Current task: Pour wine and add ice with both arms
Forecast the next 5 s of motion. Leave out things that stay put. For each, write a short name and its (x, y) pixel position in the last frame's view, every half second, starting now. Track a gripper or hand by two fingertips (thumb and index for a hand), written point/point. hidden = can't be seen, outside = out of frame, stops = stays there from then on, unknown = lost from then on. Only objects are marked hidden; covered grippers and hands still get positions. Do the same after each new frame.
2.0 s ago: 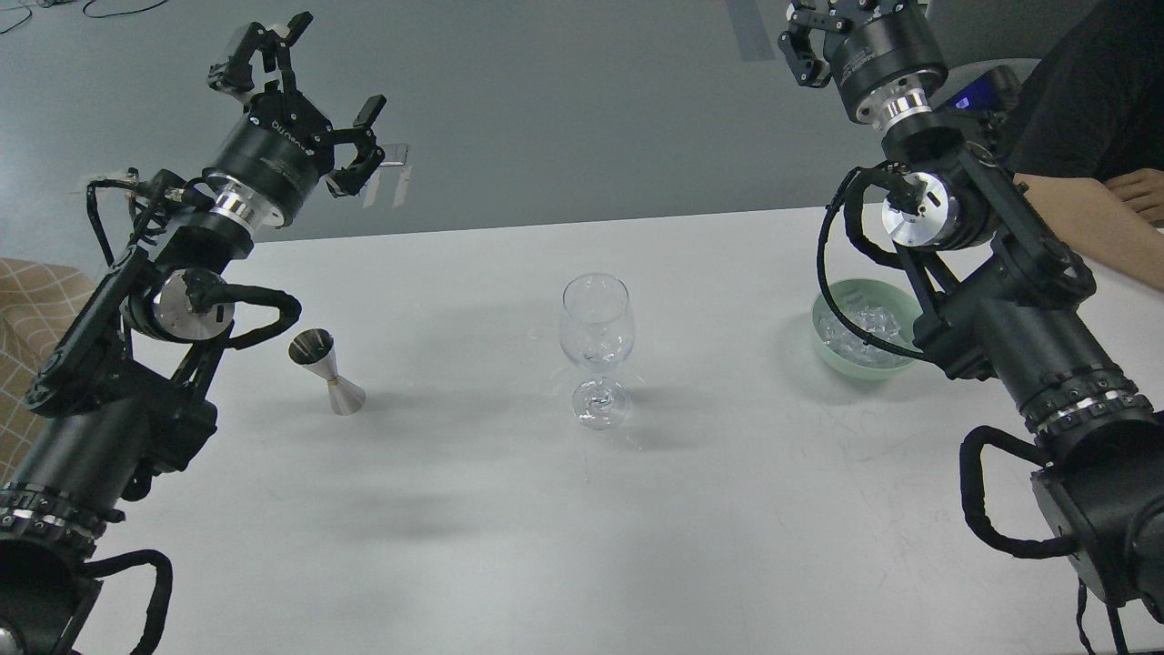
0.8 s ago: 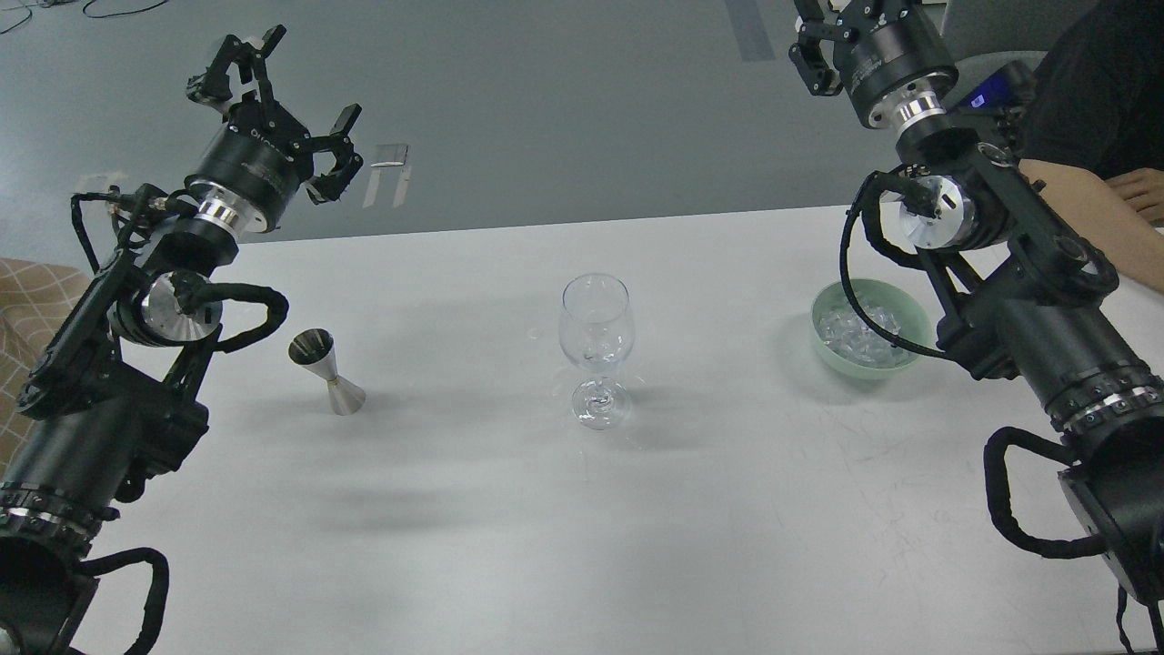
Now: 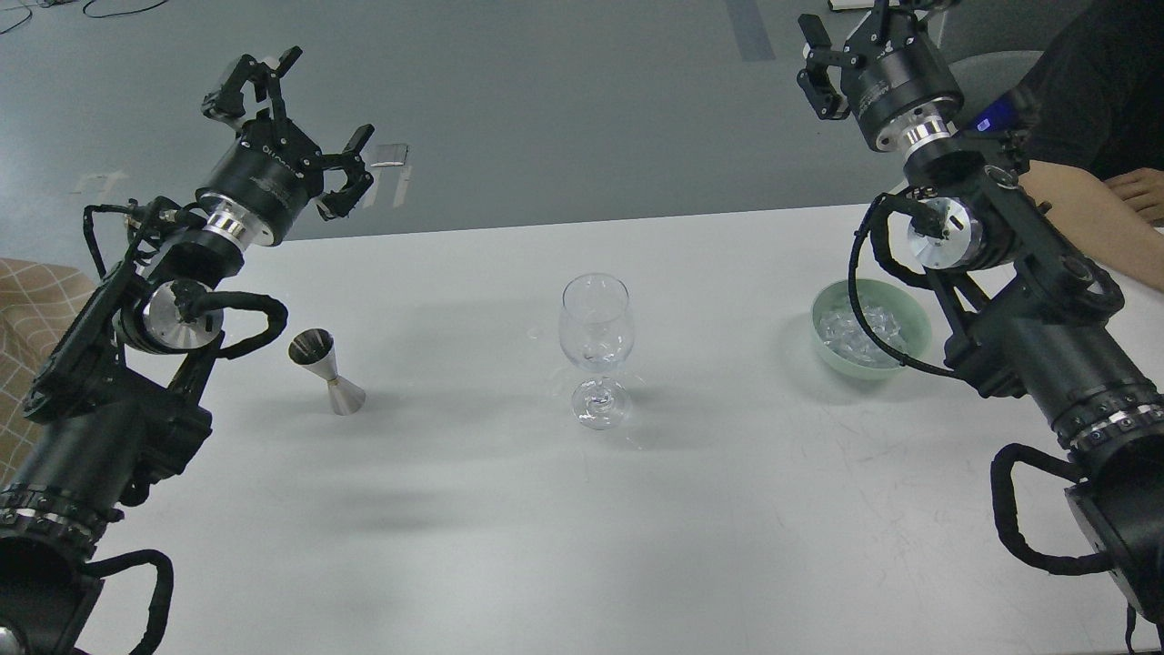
robot's left gripper: (296, 53)/(364, 123) (295, 50)/(365, 120) (279, 65)/(356, 131) (149, 132)/(249, 183) (97, 308)/(201, 331) (168, 363)/(262, 380) (219, 397)/(305, 416) (243, 400)/(324, 418) (273, 385)/(349, 403) (287, 361)/(361, 379) (297, 353)/(361, 367)
robot's right gripper: outside/(807, 17) outside/(808, 16) outside/(806, 14) outside/(807, 16) outside/(805, 34) outside/(805, 43) outside/(803, 45) outside/(804, 45) outside/(803, 49) outside/(802, 54) outside/(801, 58)

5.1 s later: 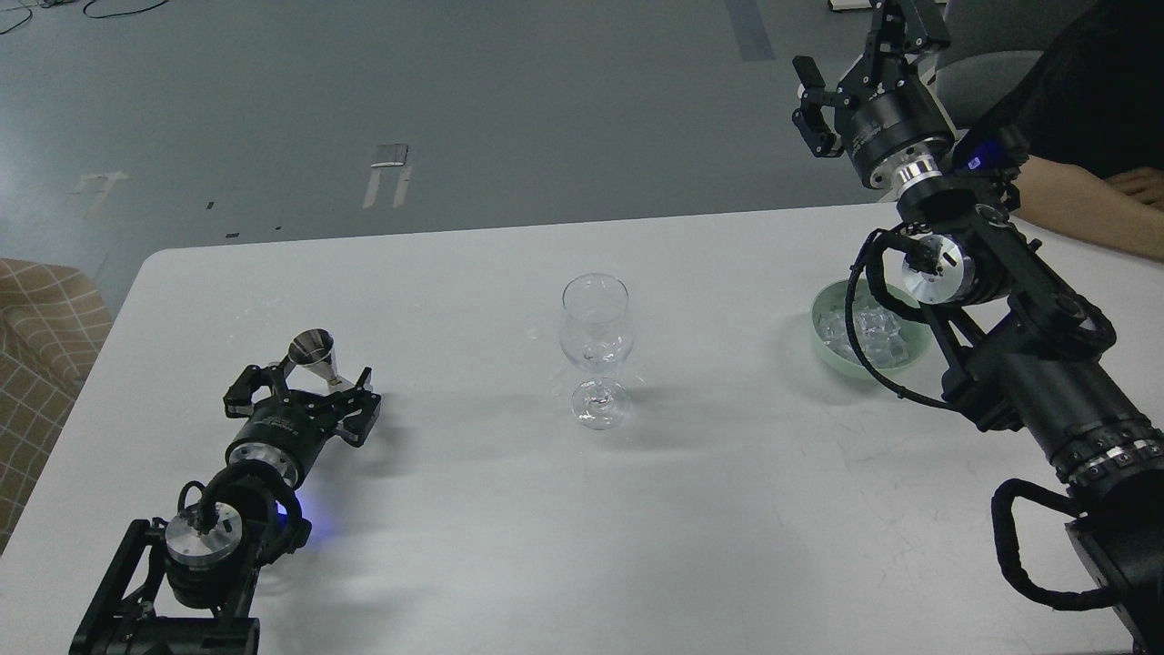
steel jigger: (327, 371) (327, 371) (331, 367) (335, 361) (340, 355) (356, 326) (377, 288) (403, 258) (446, 270) (473, 287) (491, 289)
robot's left gripper: (298, 354)/(361, 368) (312, 351)/(361, 363) (320, 343)/(359, 354) (332, 345)/(362, 353) (348, 343)/(348, 343) (348, 318)/(348, 318) (360, 270)/(360, 270) (423, 243)/(423, 243) (467, 256)/(467, 256) (494, 276)/(494, 276) (506, 271)/(506, 271)
robot's right gripper: outside/(801, 59) outside/(800, 61) outside/(800, 61) outside/(801, 61) outside/(801, 62) outside/(801, 64) outside/(812, 69) (875, 7)/(818, 81) stops

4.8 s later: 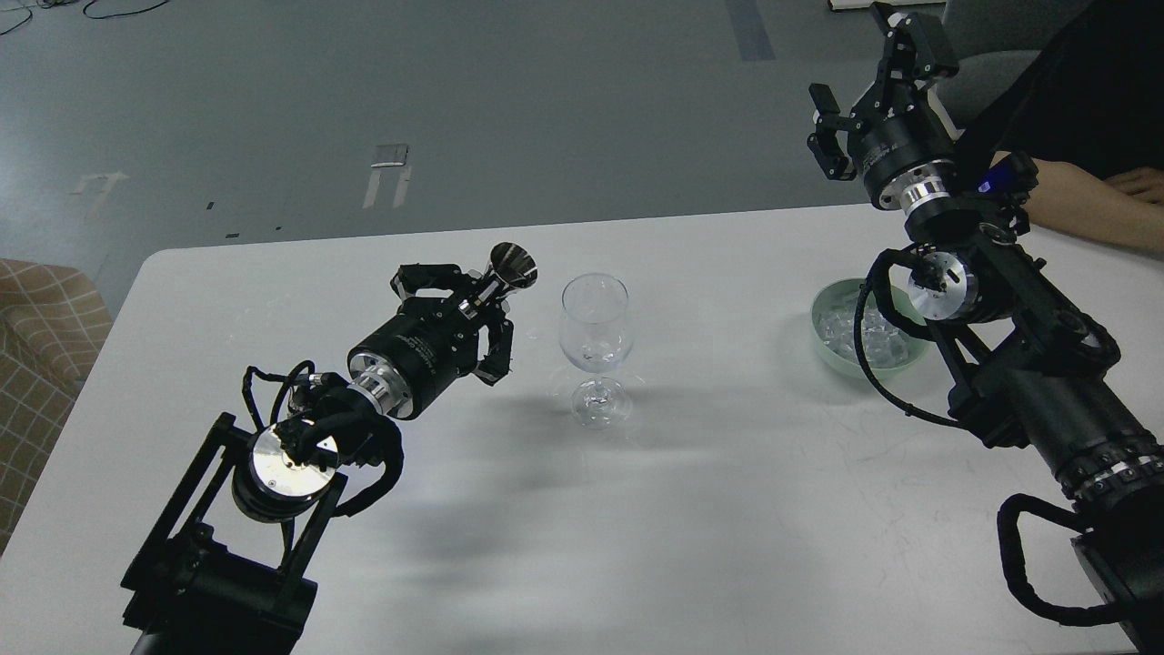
steel jigger: (486, 293) (504, 280) (511, 282) (519, 278) (520, 272) (517, 268) (507, 263) (510, 256) (503, 235) (520, 205) (428, 194)
robot's left gripper: (503, 275)/(503, 275) (521, 264)/(521, 264) (528, 265)/(528, 265) (535, 260)/(535, 260) (530, 262)/(530, 262) (526, 246)/(526, 246) (520, 245)/(520, 245) (521, 233)/(521, 233) (513, 211)/(513, 211) (531, 175)/(531, 175) (461, 167)/(463, 170)

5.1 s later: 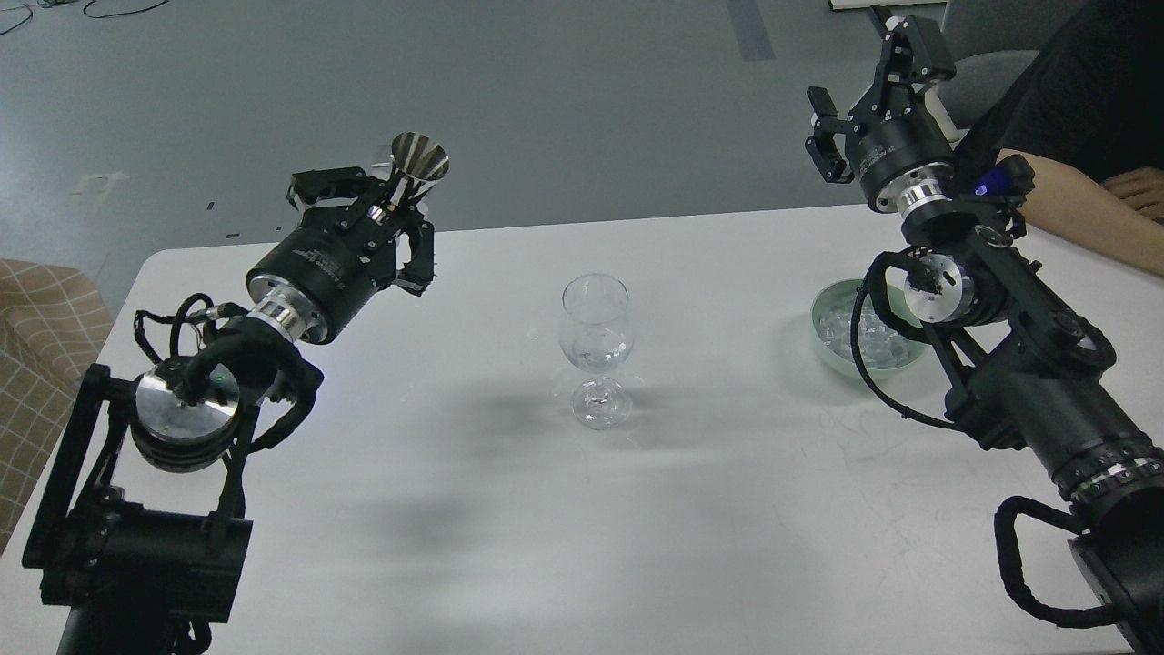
steel jigger: (400, 193) (315, 266) (301, 292) (287, 318) (281, 336) (284, 355) (291, 362) stops
human hand: (1104, 182)/(1115, 191) (1104, 182)/(1115, 191) (1104, 182)/(1115, 191) (1104, 182)/(1115, 191) (1106, 182)/(1117, 191) (1106, 182)/(1117, 191) (1105, 182)/(1116, 191) (1104, 182)/(1115, 191) (1104, 182)/(1115, 191) (1118, 180)/(1130, 192) (1142, 176)/(1154, 193)
robot's left gripper: (414, 176)/(417, 178) (322, 249)/(334, 253) (298, 286)/(311, 290) (284, 308)/(297, 310) (273, 317)/(305, 322) (268, 319)/(307, 326) (263, 322)/(312, 331) (249, 324)/(328, 341) (247, 337)/(326, 357) (230, 367)/(310, 392) (77, 368)/(172, 400)

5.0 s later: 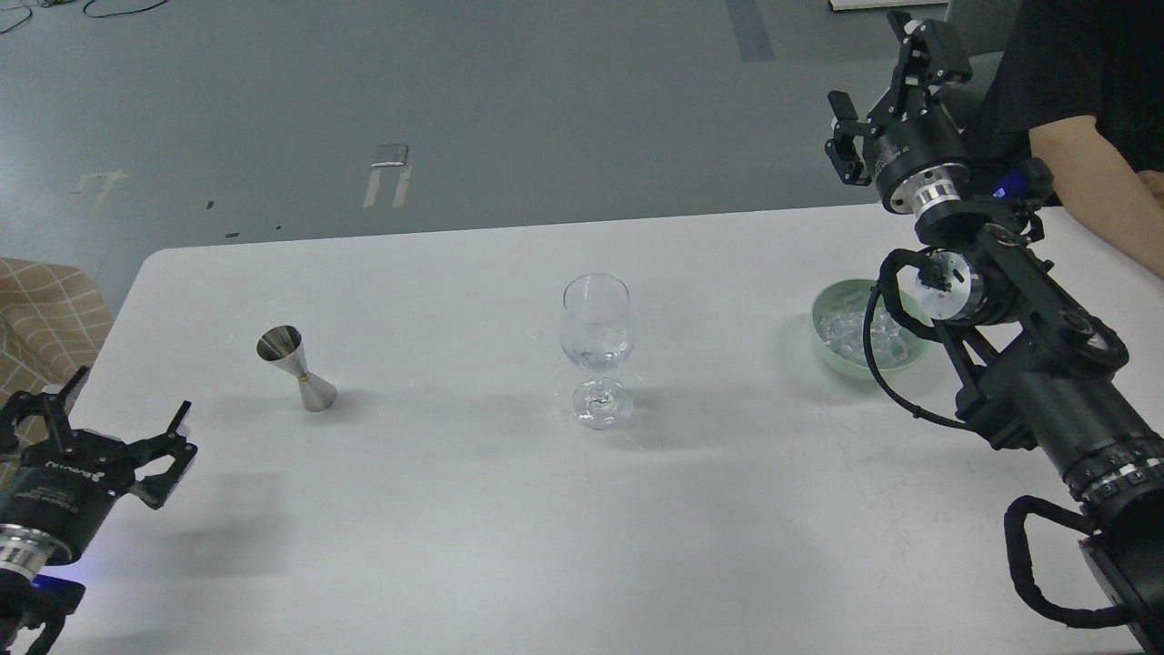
human hand: (1142, 176)/(1155, 193) (1137, 177)/(1134, 192) (1094, 193)/(1115, 226) (1100, 190)/(1114, 226) (1106, 187)/(1113, 226) (1091, 149)/(1109, 171) outside outside outside outside outside
robot's left gripper: (84, 372)/(179, 403) outside/(58, 197) (46, 74)/(147, 137) (156, 62)/(211, 137) (262, 73)/(304, 146) (306, 69)/(348, 143) (317, 66)/(359, 140) stops
robot's right gripper: (893, 20)/(837, 93) (902, 10)/(845, 85) (912, 4)/(855, 80) (907, 12)/(854, 88) (837, 99)/(852, 154) (875, 255)/(937, 243) (875, 314)/(927, 303) (850, 316)/(894, 307) (851, 321)/(886, 315) stops

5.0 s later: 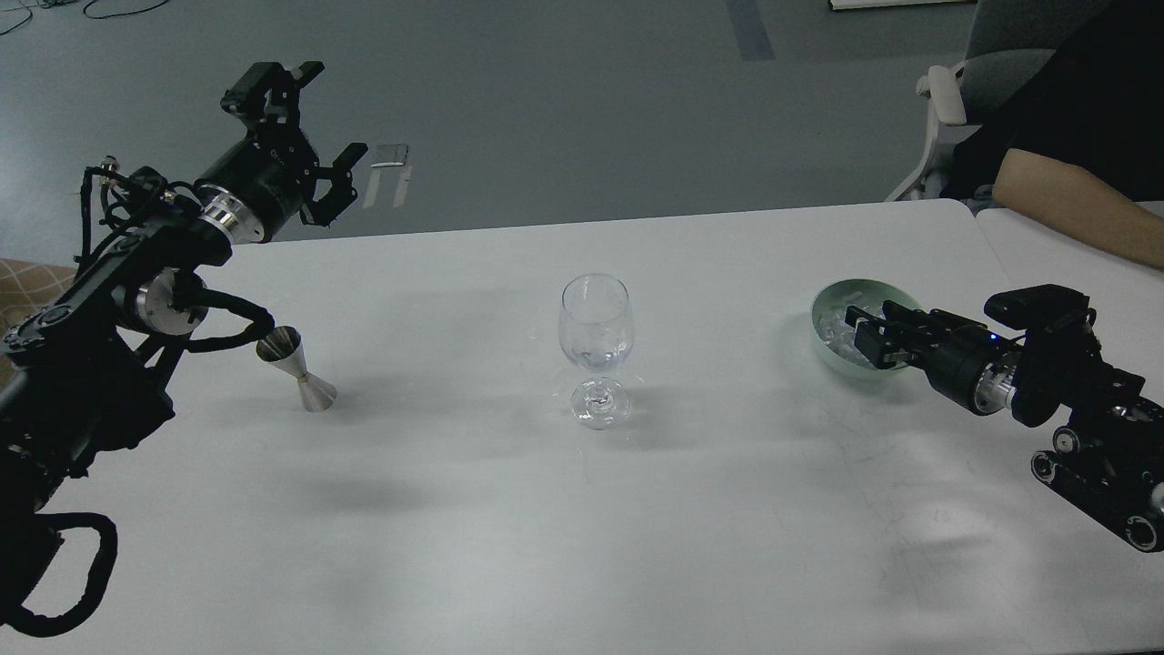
clear ice cube: (858, 324) (858, 324) (866, 317) (889, 255) (837, 193) (754, 159) (671, 124) (607, 208) (607, 255) (604, 270) (589, 266)
robot's right gripper: (847, 320)/(880, 315) (852, 321)/(878, 316) (860, 321)/(863, 321) (884, 256)/(887, 256) (874, 162)/(877, 161) (775, 131)/(777, 130) (655, 137)/(658, 135) (600, 217)/(603, 215) (602, 263)/(604, 261) (598, 282)/(601, 279) (580, 279)/(587, 271)

